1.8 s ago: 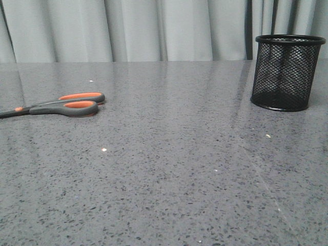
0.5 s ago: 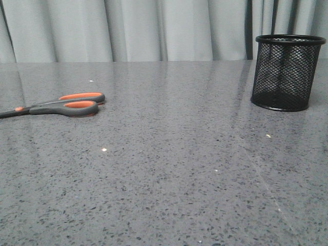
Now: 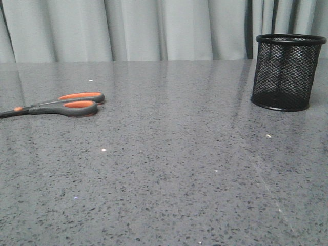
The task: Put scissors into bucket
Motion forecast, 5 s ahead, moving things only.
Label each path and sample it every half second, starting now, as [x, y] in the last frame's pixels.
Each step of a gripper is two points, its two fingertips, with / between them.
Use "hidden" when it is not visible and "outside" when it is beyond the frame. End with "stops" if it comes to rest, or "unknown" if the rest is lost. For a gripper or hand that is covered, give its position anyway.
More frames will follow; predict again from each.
robot's left gripper: outside outside outside outside [28, 73]/[18, 89] [18, 76]/[7, 89] [34, 94]/[23, 106] [40, 100]/[31, 112] [40, 97]/[35, 108] [32, 97]/[27, 111] [34, 101]/[31, 111]

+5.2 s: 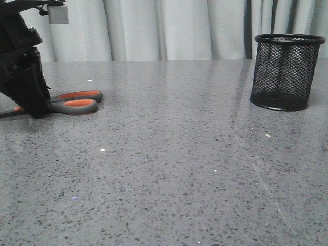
gray and orange scissors: [57, 105] [58, 106] [60, 107] [62, 101] [62, 77] [57, 39] [54, 7] [60, 3] hidden hidden hidden
robot's left gripper: [35, 104]/[32, 113] [37, 105]/[33, 114] [37, 107]/[35, 112] [38, 107]/[37, 112] [44, 69]/[44, 74] [61, 3]/[62, 7] outside outside outside outside outside

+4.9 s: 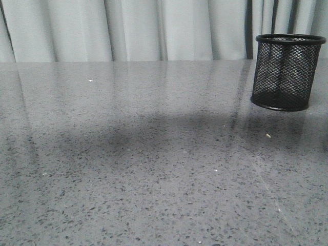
gray and orange scissors: hidden hidden hidden [296, 16] [293, 25] [293, 32] [296, 37] [299, 39] stops

